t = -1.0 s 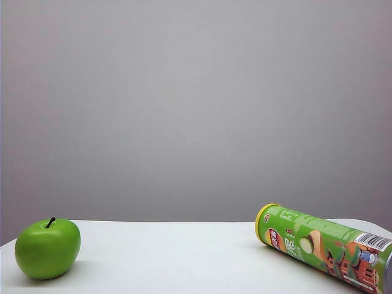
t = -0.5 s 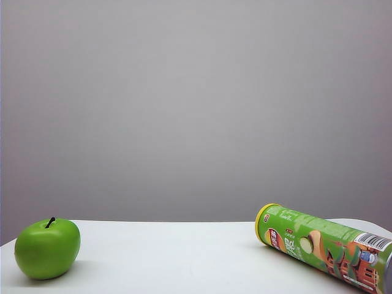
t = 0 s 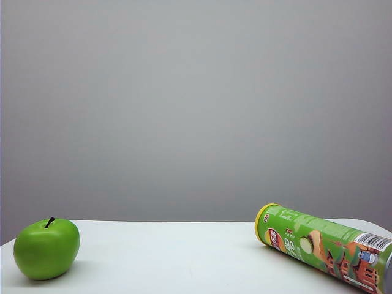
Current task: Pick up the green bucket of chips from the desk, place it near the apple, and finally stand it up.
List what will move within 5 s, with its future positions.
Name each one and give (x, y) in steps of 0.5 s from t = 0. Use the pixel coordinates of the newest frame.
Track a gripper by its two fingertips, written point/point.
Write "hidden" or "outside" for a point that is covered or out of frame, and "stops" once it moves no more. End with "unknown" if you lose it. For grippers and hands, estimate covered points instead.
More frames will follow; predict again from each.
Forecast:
green chips can with yellow lid: (327, 248) (327, 248) (327, 248) (327, 248) (327, 248) (327, 248) (330, 248) (307, 211) (249, 145) (197, 139) (141, 166)
robot's left gripper: outside (4, 51)/(5, 50) (48, 44)/(49, 43) (70, 76)/(71, 76) (91, 69)/(92, 68) (101, 88)/(102, 87) (103, 90)/(104, 89) (113, 81)/(114, 80) (79, 40)/(80, 40) (49, 4)/(50, 4) outside
robot's right gripper: outside outside (364, 65)/(365, 65) (323, 108)/(324, 108) (281, 164)/(311, 170) (276, 221)/(306, 221) (275, 245)/(305, 242) (267, 223)/(288, 222) (213, 88)/(229, 100) (168, 64)/(184, 74) (109, 129)/(137, 128)

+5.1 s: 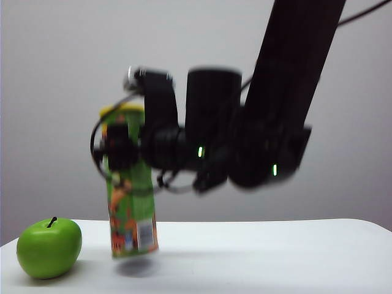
green chips can with yellow lid: (129, 181) (133, 193) (130, 197) stops
robot's right gripper: (104, 143)/(133, 141) (107, 153)/(137, 153) (96, 156)/(142, 158) (102, 151)/(147, 156) (122, 166)/(169, 176) (221, 91)/(222, 92) (327, 65)/(328, 65) outside outside outside outside

